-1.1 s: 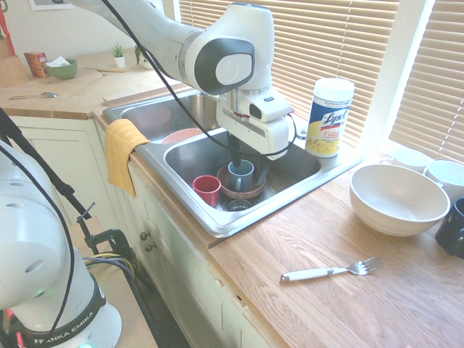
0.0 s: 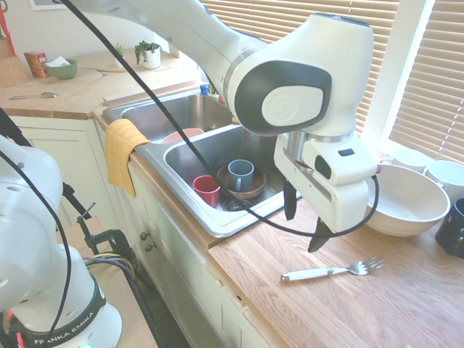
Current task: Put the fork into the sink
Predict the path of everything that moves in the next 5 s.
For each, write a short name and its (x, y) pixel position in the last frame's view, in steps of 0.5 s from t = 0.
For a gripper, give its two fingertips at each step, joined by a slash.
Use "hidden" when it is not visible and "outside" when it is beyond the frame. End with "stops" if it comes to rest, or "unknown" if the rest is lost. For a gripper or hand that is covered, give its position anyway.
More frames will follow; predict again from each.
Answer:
white-handled fork: (333, 270) (333, 270) (333, 270) (333, 270) (333, 270) (332, 270) (340, 237) (313, 174) (276, 146) (264, 172) (254, 192)
gripper: (314, 244)/(291, 215) (317, 279)/(296, 246) (317, 287)/(296, 253) (317, 292)/(296, 257) (314, 286)/(301, 263) (312, 280)/(306, 271) (324, 258)/(323, 256) (299, 159)/(298, 158) (273, 147)/(271, 147) (261, 176)/(260, 175) (251, 195)/(250, 194)

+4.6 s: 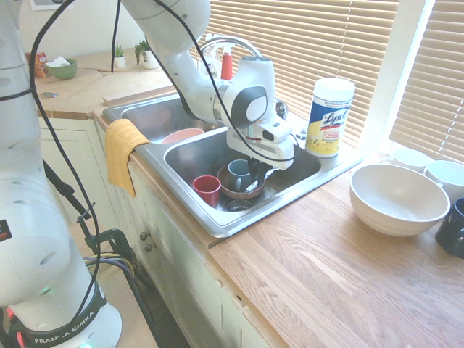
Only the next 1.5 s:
white-handled fork: (262, 178) (252, 195) (250, 202) (250, 203)
gripper: (260, 181)/(259, 180) (249, 198)/(248, 197) (250, 210)/(249, 209) (249, 214)/(249, 214)

